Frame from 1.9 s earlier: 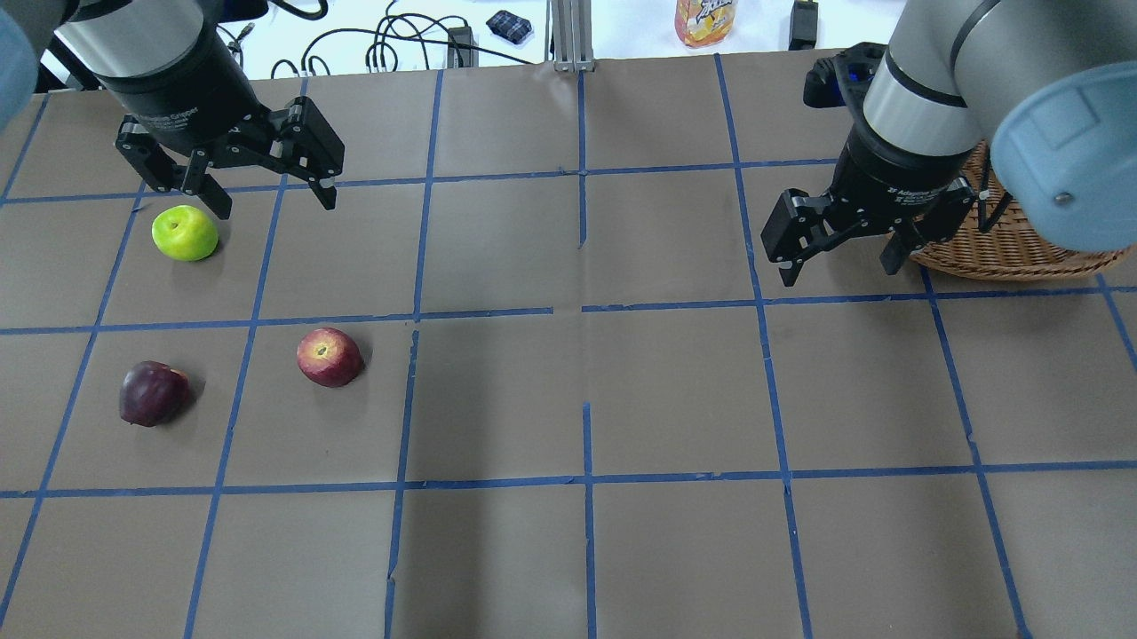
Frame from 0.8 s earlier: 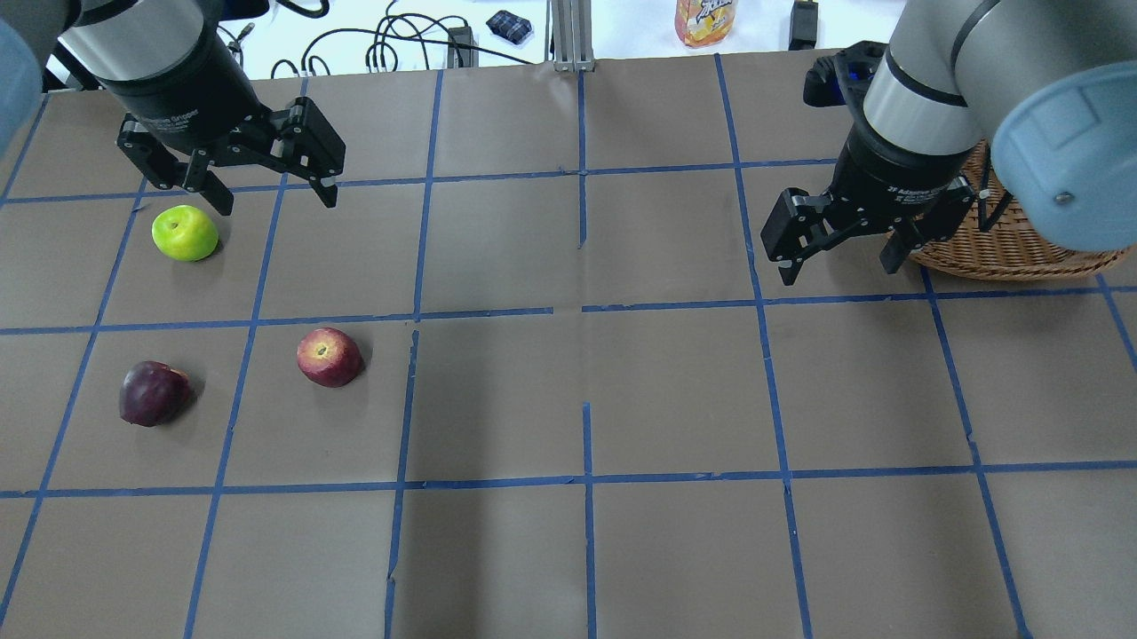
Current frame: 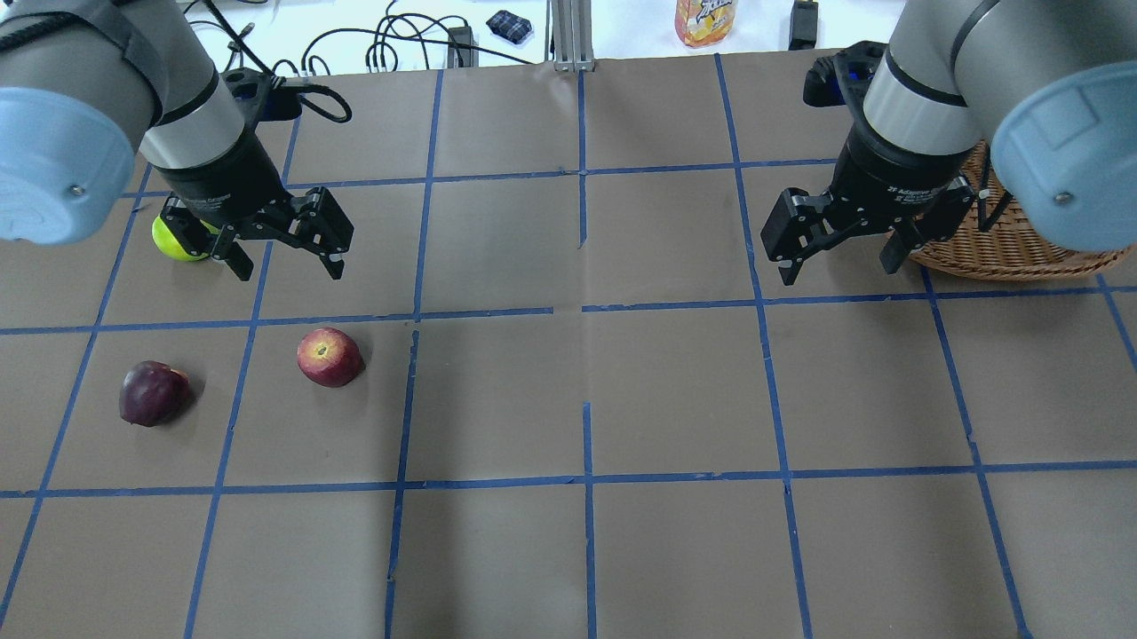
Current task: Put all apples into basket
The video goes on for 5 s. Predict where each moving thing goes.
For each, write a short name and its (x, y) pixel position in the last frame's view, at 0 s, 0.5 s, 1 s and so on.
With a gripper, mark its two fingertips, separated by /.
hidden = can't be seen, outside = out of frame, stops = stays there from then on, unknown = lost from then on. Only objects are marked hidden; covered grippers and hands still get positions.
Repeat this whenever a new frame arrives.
red apple: (329, 357) (329, 357) (329, 357) (329, 357) (329, 357) (335, 344) (361, 317) (481, 281) (566, 271) (582, 283) (585, 282)
robot's left gripper: (253, 276)/(336, 274) (249, 308)/(321, 306) (274, 334)/(341, 332) (283, 340)/(348, 338) (298, 354)/(360, 352) (304, 349)/(362, 347) (335, 312)/(385, 304) (467, 256)/(515, 238) (544, 272)/(589, 251) (546, 278)/(604, 255) (423, 202)/(488, 188)
robot's right gripper: (791, 275)/(884, 263) (791, 275)/(885, 263) (791, 276)/(884, 264) (790, 276)/(884, 264) (791, 275)/(884, 263) (791, 274)/(884, 262) (790, 265)/(883, 253) (789, 257)/(882, 245) (801, 251)/(894, 242) (806, 254)/(895, 248) (776, 249)/(858, 247)

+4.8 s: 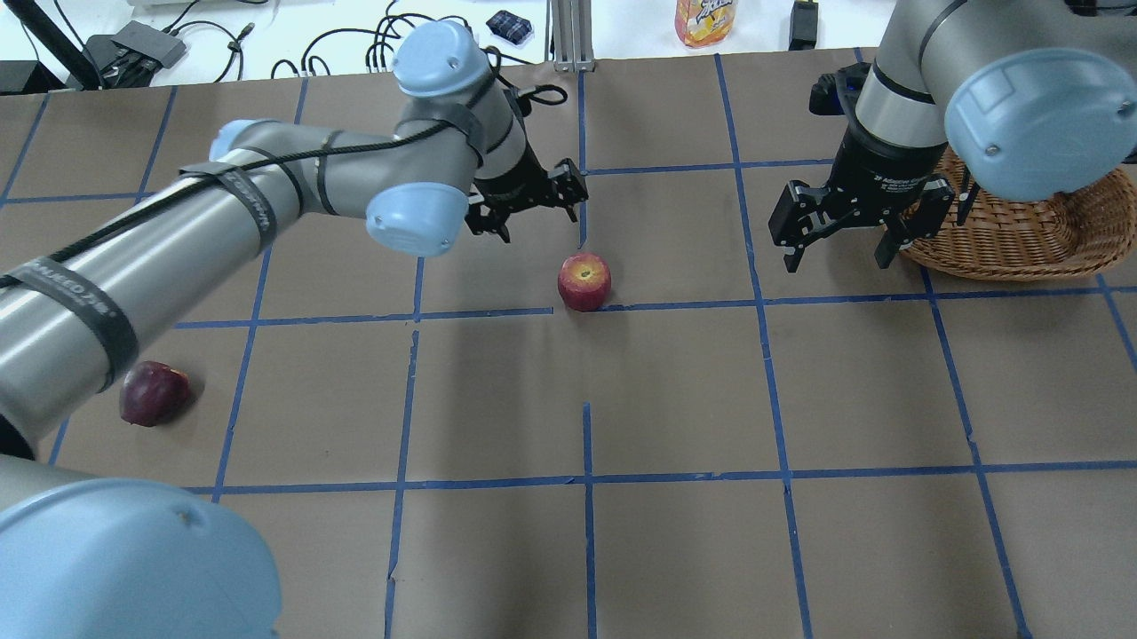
red apple: (585, 282) (585, 282) (585, 282) (585, 282) (585, 282) (583, 282) (589, 274) (649, 236) (834, 186) (988, 176) (1067, 177)
dark purple apple: (155, 394) (155, 394) (155, 394) (155, 394) (155, 394) (154, 387) (177, 360) (280, 314) (433, 282) (533, 270) (577, 290)
robot's left gripper: (510, 237)/(571, 217) (280, 214)/(347, 215) (105, 306)/(162, 319) (78, 374)/(124, 392) (110, 389)/(156, 408) (126, 380)/(171, 397) (131, 352)/(173, 361) (250, 308)/(296, 303) (411, 275)/(458, 260) (530, 277)/(576, 257) (548, 289)/(601, 269)
robot's right gripper: (796, 263)/(880, 258) (730, 226)/(807, 228) (635, 227)/(706, 233) (582, 243)/(648, 251) (558, 263)/(620, 271) (558, 274)/(618, 282) (564, 280)/(613, 286) (610, 236)/(661, 245) (817, 178)/(878, 181) (980, 168)/(1042, 161) (1046, 170)/(1105, 157)

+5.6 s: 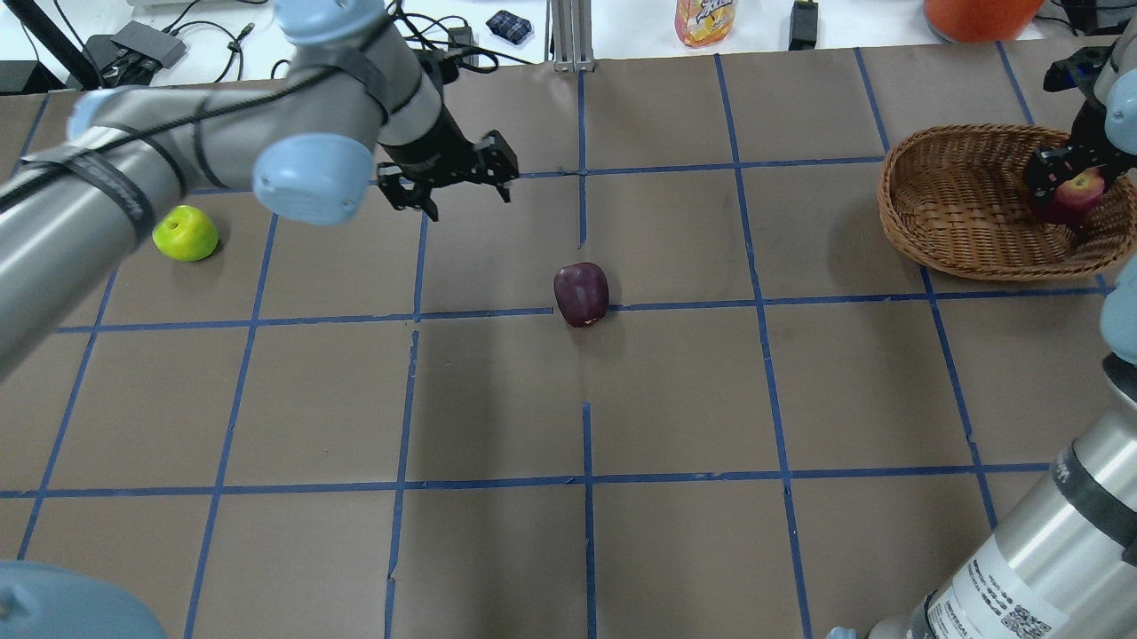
dark purple apple: (581, 295) (581, 295) (581, 295) (581, 295) (581, 295) (581, 295) (581, 295) (581, 295) (581, 295) (583, 294) (626, 282)
green apple: (185, 233) (185, 233) (185, 233) (185, 233) (185, 233) (185, 233) (187, 233) (188, 233) (189, 232) (194, 226) (236, 216)
robot's left gripper: (445, 216)/(510, 199) (224, 154)/(293, 152) (143, 149)/(208, 155) (137, 187)/(196, 190) (152, 205)/(207, 211) (141, 225)/(196, 229) (153, 223)/(205, 226) (157, 226)/(208, 229) (162, 230)/(211, 234) (162, 222)/(207, 227) (235, 194)/(283, 190)
robot's right gripper: (1052, 188)/(1108, 175) (1051, 196)/(1112, 180) (1063, 189)/(1135, 171) (970, 169)/(1042, 159) (793, 176)/(867, 164) (653, 204)/(725, 199) (584, 250)/(650, 248) (557, 270)/(620, 272) (552, 284)/(614, 289) (560, 294)/(616, 297) (598, 272)/(652, 274)

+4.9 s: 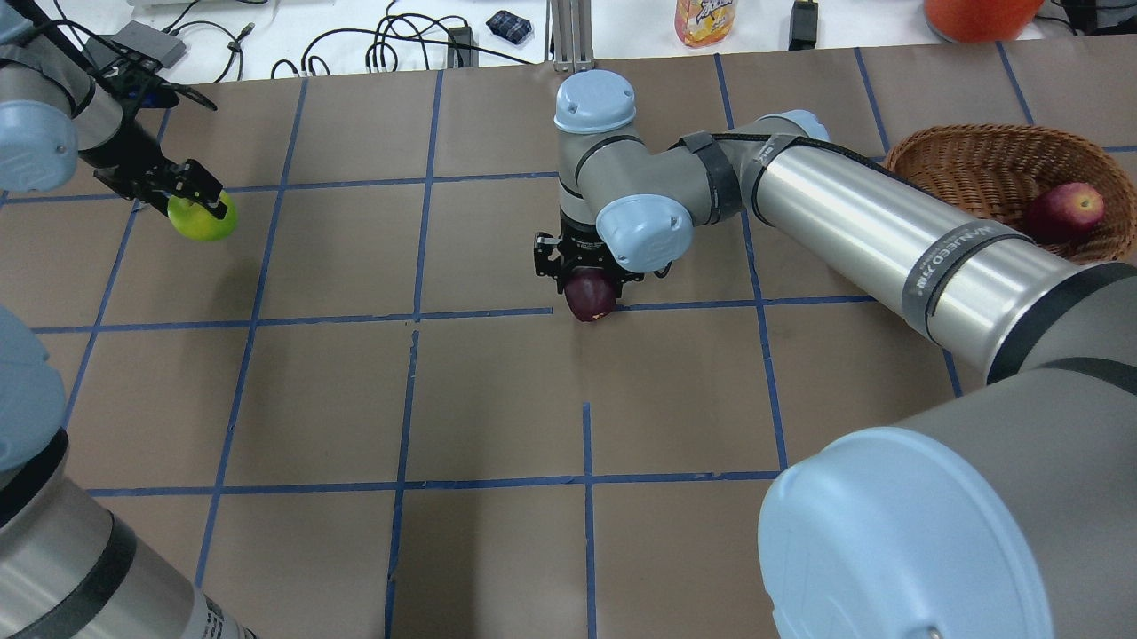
dark purple apple: (590, 291) (760, 251) (929, 210) (1010, 196) (1015, 205) (1014, 214) (1003, 223) (1007, 227) (1008, 228) (1009, 229) hidden
green apple: (202, 213) (361, 229) (519, 245) (593, 264) (595, 275) stops
robot's left gripper: (205, 201)/(252, 200) (383, 184)/(434, 174) (539, 231)/(591, 217) (563, 271)/(619, 262) (518, 222)/(586, 217) (351, 164)/(429, 165) (266, 184)/(351, 184) (240, 201)/(333, 195) (212, 186)/(310, 179) (229, 180)/(320, 166) (227, 184)/(318, 172)
robot's right gripper: (581, 282)/(633, 284) (722, 218)/(784, 221) (926, 185)/(992, 180) (993, 190)/(1057, 182) (988, 195)/(1049, 187) (997, 204)/(1058, 196) (998, 200)/(1071, 190) (941, 185)/(1017, 174) (763, 193)/(837, 195) (647, 212)/(712, 229) (589, 231)/(650, 251)

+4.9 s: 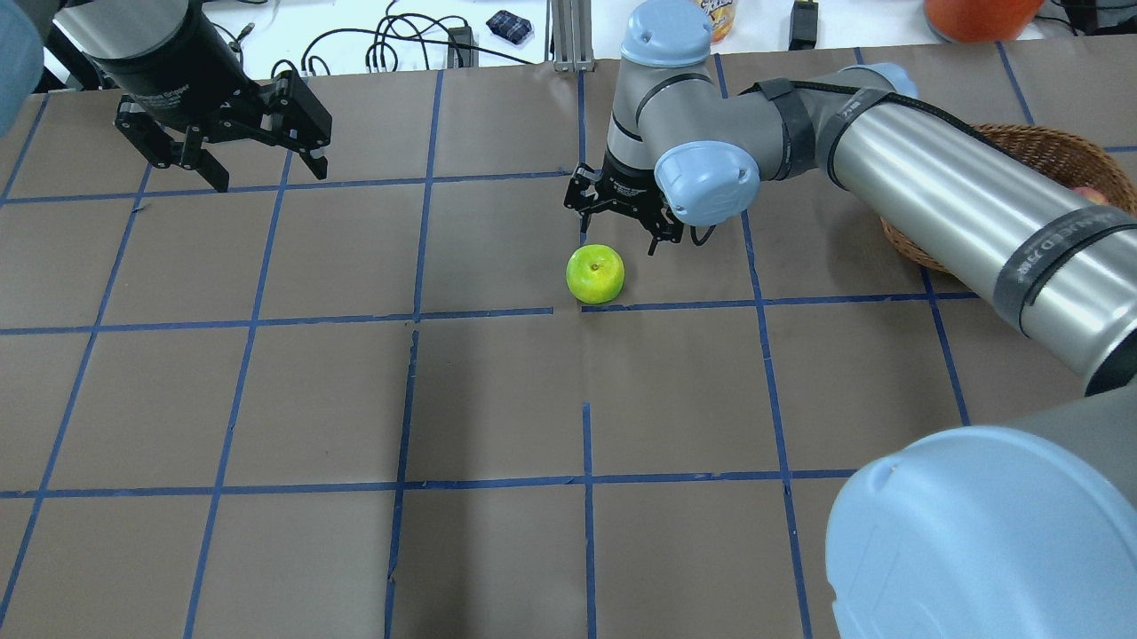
green apple: (595, 275) (595, 275) (592, 274) (616, 265) (718, 227) (824, 193) (968, 187) (970, 197) (962, 206) (949, 218) (949, 218)
robot's right gripper: (595, 228)/(656, 247) (578, 243)/(637, 263) (566, 263)/(624, 280) (568, 269)/(621, 284) (623, 238)/(679, 250) (818, 188)/(885, 190) (934, 185)/(998, 177) (938, 195)/(1000, 187) (933, 201)/(996, 193) (942, 190)/(1012, 180) (861, 177)/(938, 167)

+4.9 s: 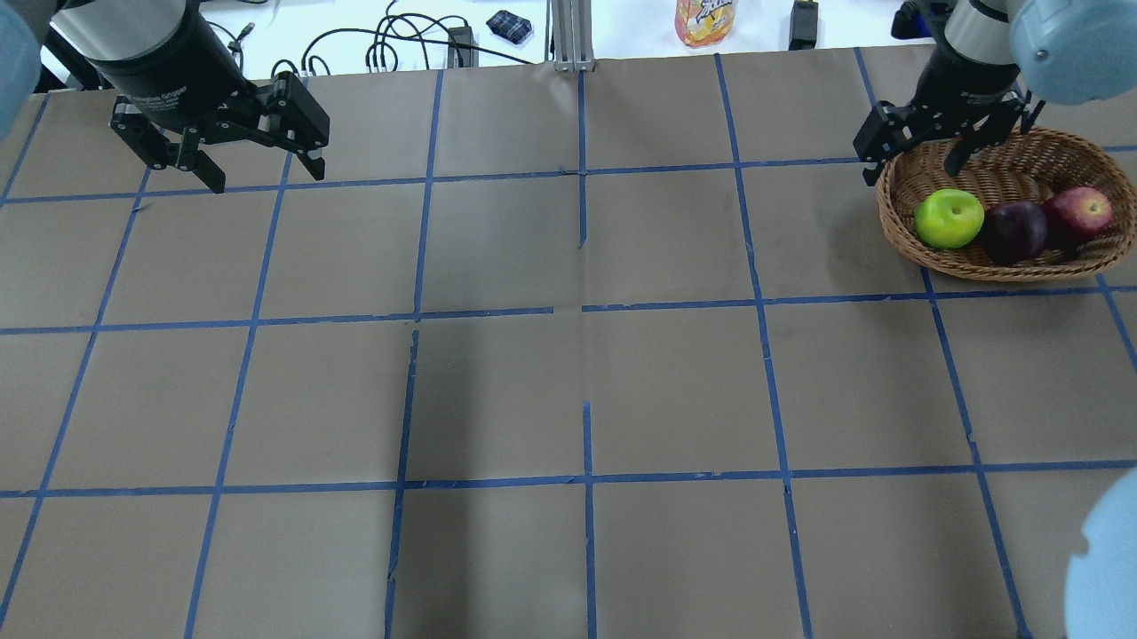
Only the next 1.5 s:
robot's right gripper: (881, 176)/(956, 166) (822, 198)/(909, 189) (812, 200)/(905, 197) (804, 205)/(900, 201)

